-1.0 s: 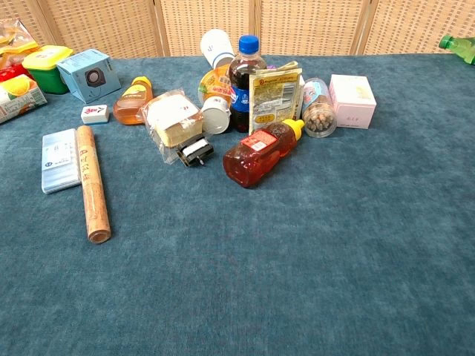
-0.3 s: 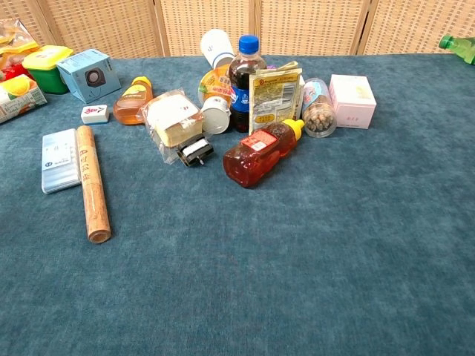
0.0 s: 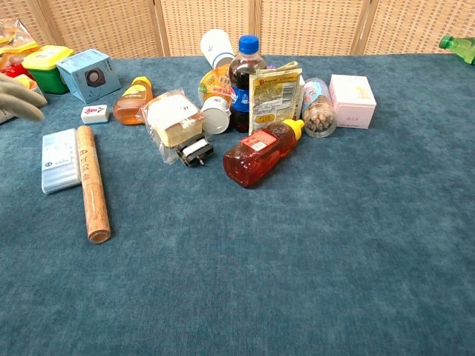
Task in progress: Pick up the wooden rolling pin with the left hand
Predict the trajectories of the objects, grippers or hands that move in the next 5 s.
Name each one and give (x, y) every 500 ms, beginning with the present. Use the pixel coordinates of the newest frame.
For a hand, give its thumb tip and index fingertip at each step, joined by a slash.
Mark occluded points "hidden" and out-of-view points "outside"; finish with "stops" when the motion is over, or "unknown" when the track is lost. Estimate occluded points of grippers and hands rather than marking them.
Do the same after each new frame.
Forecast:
wooden rolling pin: (92, 182) (92, 182) (92, 182) (92, 182) (92, 182) (92, 182) (91, 183) (87, 184) (79, 172) (76, 99) (69, 34)
clear flat plastic case: (62, 160) (62, 160) (62, 160) (62, 160) (62, 160) (62, 160) (61, 161) (52, 165) (33, 173) stops
left robot hand: (0, 178)/(43, 118) (21, 208)/(102, 156) (51, 220)/(127, 175) (75, 200)/(123, 190) (73, 203)/(122, 194) (73, 205)/(122, 195) (74, 207)/(120, 199) (83, 207)/(118, 200) (82, 187)/(108, 182) (83, 114)/(109, 107) (77, 49)/(104, 40)

